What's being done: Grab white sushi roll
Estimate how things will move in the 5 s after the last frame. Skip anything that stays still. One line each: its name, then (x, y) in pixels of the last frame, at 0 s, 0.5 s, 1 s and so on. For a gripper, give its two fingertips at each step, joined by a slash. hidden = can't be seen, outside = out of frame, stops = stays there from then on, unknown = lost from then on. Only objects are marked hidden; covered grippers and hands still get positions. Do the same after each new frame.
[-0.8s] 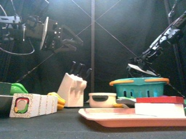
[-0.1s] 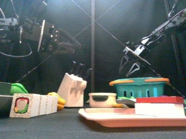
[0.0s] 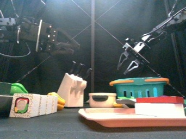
left gripper: (79, 47)/(73, 52) (74, 51)/(71, 58) (61, 55)/(63, 64) (54, 64)/(58, 71) (46, 60)/(51, 69) (26, 46)/(35, 67) (46, 74)/(43, 90) (51, 78)/(46, 95) (49, 80)/(44, 98) (56, 67)/(50, 86) (72, 39)/(70, 59)
right gripper: (118, 70)/(124, 74) (116, 70)/(122, 75) (117, 76)/(124, 81) (116, 78)/(123, 83) (107, 77)/(115, 84) (109, 83)/(118, 90) (112, 89)/(120, 94) (112, 91)/(120, 97) (111, 93)/(120, 98) (112, 95)/(120, 99) (112, 95)/(120, 99)

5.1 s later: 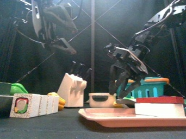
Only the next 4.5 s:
green toy vegetable: (15, 91) (15, 91) (15, 91) (15, 91) (15, 91) (15, 91) (15, 90) (12, 86) (12, 89) (13, 89)
left gripper: (76, 32)/(75, 53) (83, 32)/(82, 49) (88, 26)/(88, 41) (85, 27)/(84, 40) (68, 56)/(61, 63) (53, 82)/(40, 84) (50, 94)/(33, 92) (49, 104)/(31, 99) (47, 109)/(31, 104) (45, 108)/(35, 104)
right gripper: (112, 95)/(120, 99) (112, 95)/(120, 99) (112, 95)/(120, 99) (111, 94)/(120, 98) (111, 84)/(119, 88) (112, 76)/(120, 81) (120, 77)/(128, 81) stops

